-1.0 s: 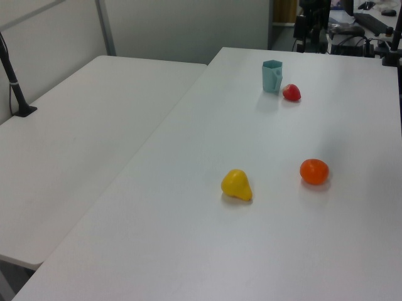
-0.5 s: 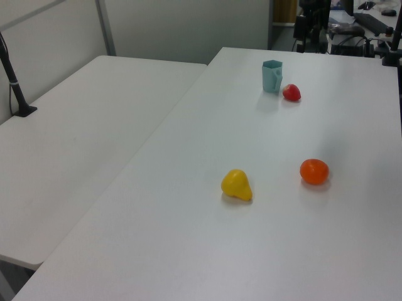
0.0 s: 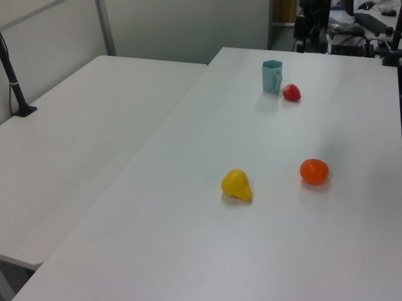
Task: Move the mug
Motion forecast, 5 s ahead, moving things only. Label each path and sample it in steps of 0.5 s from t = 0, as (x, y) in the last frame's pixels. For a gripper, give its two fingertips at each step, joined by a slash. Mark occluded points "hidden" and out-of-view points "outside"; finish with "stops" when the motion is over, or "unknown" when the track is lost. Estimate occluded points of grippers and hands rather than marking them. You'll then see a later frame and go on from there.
gripper: (314, 44)/(301, 52) (316, 39)/(302, 47) (315, 36)/(301, 43) (317, 32)/(303, 39) (317, 31)/(302, 37) (310, 49)/(292, 54) (298, 60)/(278, 62) (291, 69)/(271, 71) (294, 69)/(276, 70) (288, 74)/(272, 76) (286, 76)/(272, 78)

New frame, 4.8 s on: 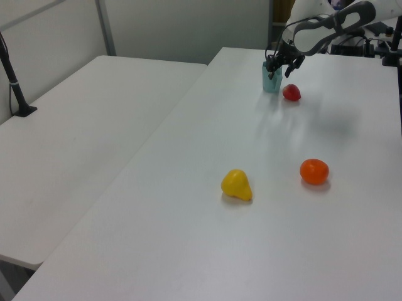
teal mug: (272, 77) (272, 77) (272, 77) (272, 77) (272, 76) (271, 73) (263, 64) (281, 88) (291, 113) (290, 122) (290, 122)
gripper: (286, 76)/(271, 78) (286, 77)/(272, 78) (285, 78)/(272, 80) (283, 81)/(273, 83) (281, 82)/(275, 83) (281, 80)/(275, 81) (273, 69)/(267, 71) (294, 87)/(289, 90) (308, 116)/(304, 119) (305, 124)/(301, 128) (310, 120)/(297, 132)

